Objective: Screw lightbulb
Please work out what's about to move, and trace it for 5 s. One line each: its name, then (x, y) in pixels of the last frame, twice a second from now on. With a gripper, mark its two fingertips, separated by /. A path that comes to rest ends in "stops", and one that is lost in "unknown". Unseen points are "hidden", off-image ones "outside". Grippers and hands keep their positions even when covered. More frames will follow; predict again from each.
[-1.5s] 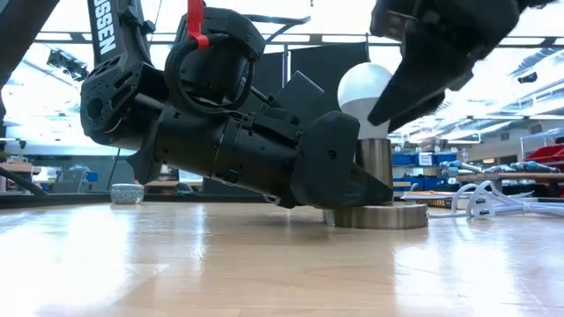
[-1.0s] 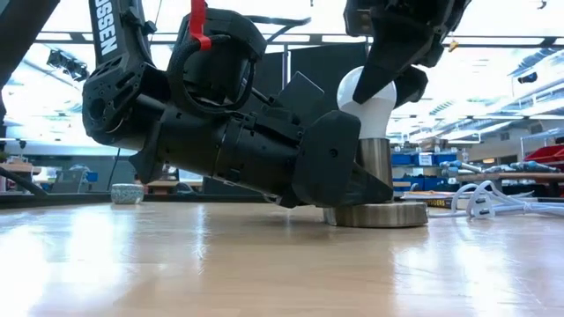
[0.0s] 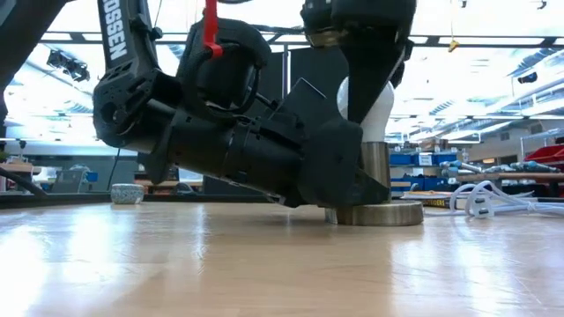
robot's left gripper: (362, 210)/(383, 212) (356, 206)/(377, 209) (356, 206)/(377, 209) (356, 206)/(377, 209) (357, 204)/(378, 206) (357, 204)/(377, 206) (360, 205)/(380, 208) (368, 199)/(384, 201) (367, 190)/(394, 190) (371, 185)/(389, 185) (373, 188)/(391, 189)
robot's right gripper: (355, 125)/(361, 132) (355, 138)/(364, 142) (348, 139)/(365, 144) (350, 139)/(380, 146) (346, 138)/(379, 146) (353, 139)/(375, 146) (370, 138)/(367, 145) (359, 135)/(361, 144) (358, 133)/(363, 144) (354, 131)/(360, 143) (369, 133)/(359, 144)

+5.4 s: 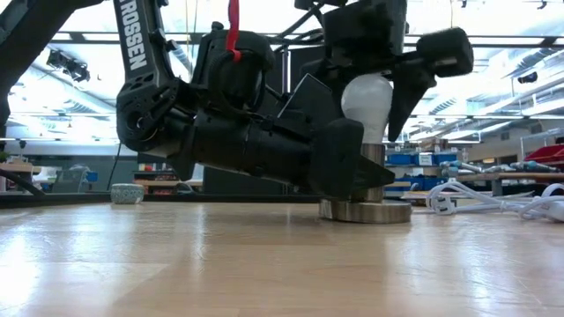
robot's right gripper: (388, 141)/(347, 141) (392, 139)/(345, 140) (383, 109)/(366, 128) (336, 112)/(372, 128) (332, 114)/(375, 131) (338, 129)/(375, 145) (343, 131)/(371, 144) (346, 134)/(379, 143) (346, 136)/(378, 146) (341, 132)/(376, 144) (359, 135)/(383, 143)

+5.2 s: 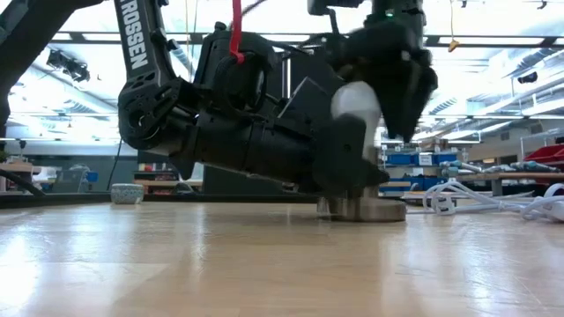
white light bulb: (357, 112) (357, 112) (358, 111) (358, 111) (355, 110) (357, 110) (359, 107) (366, 103) (373, 99) stops
metal lamp base: (361, 193) (362, 193) (362, 193) (362, 194) (362, 194) (362, 194) (366, 194) (372, 194) (377, 194) stops
robot's left gripper: (368, 193)/(386, 192) (367, 197)/(385, 197) (367, 197)/(385, 198) (367, 195)/(385, 196) (367, 195)/(385, 196) (367, 196)/(385, 197) (368, 197)/(385, 198) (380, 199)/(395, 203) (390, 197)/(404, 201) stops
robot's right gripper: (387, 138)/(402, 142) (422, 125)/(423, 120) (405, 125)/(424, 123) (369, 139)/(393, 142) (328, 127)/(350, 133) (324, 126)/(344, 129) (326, 129)/(342, 132) (335, 131)/(340, 140) (355, 121)/(339, 131) (369, 110)/(347, 133) (432, 119)/(411, 135)

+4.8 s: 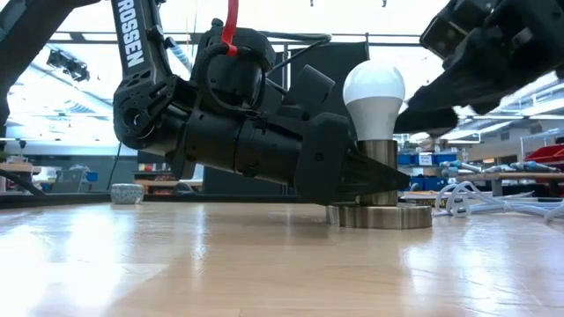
white light bulb: (374, 98) (373, 99) (368, 103) (368, 104) (367, 104) (367, 104) (367, 105) (363, 107) stops
metal lamp base: (379, 195) (377, 195) (373, 195) (372, 195) (372, 195) (372, 195) (371, 195) (367, 194) stops
robot's left gripper: (389, 198)/(403, 202) (388, 199)/(402, 202) (381, 197)/(396, 200) (381, 197)/(396, 199) (380, 198)/(396, 199) (380, 199)/(396, 200) (380, 199)/(396, 200) (375, 197)/(392, 198) stops
robot's right gripper: (402, 108)/(382, 128) (428, 100)/(432, 120) (418, 95)/(434, 125) (394, 87)/(417, 110) (389, 68)/(409, 106) (383, 84)/(417, 120) (357, 96)/(393, 127) (348, 103)/(376, 113) (337, 119)/(366, 122) (339, 118)/(365, 118) (344, 116)/(376, 124)

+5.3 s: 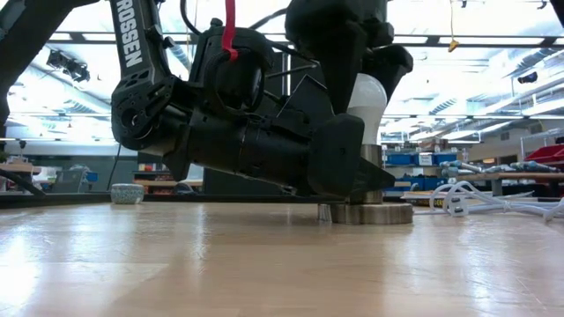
robot's right gripper: (340, 114)/(373, 126) (342, 121)/(368, 128) (342, 137)/(362, 135) (350, 135)/(365, 140) (364, 133)/(365, 141) (387, 133)/(355, 141) (396, 136)/(347, 140) (387, 108)/(336, 123) (367, 115)/(379, 125) (349, 132)/(371, 137) (336, 95)/(362, 114)

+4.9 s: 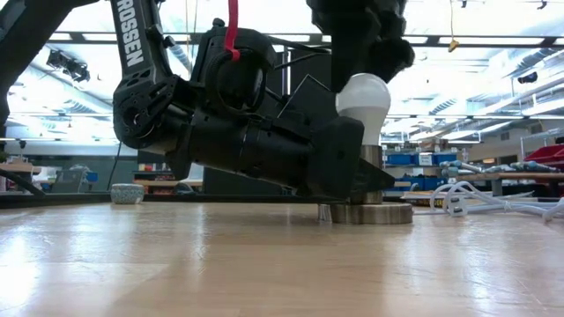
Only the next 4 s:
robot's right gripper: (337, 92)/(361, 107) (354, 67)/(375, 92) (367, 123)/(390, 137) (351, 136)/(375, 136) (384, 130)/(406, 138) (351, 119)/(369, 126) (408, 170)/(425, 159) (366, 129)/(380, 135) (376, 156)/(391, 151)

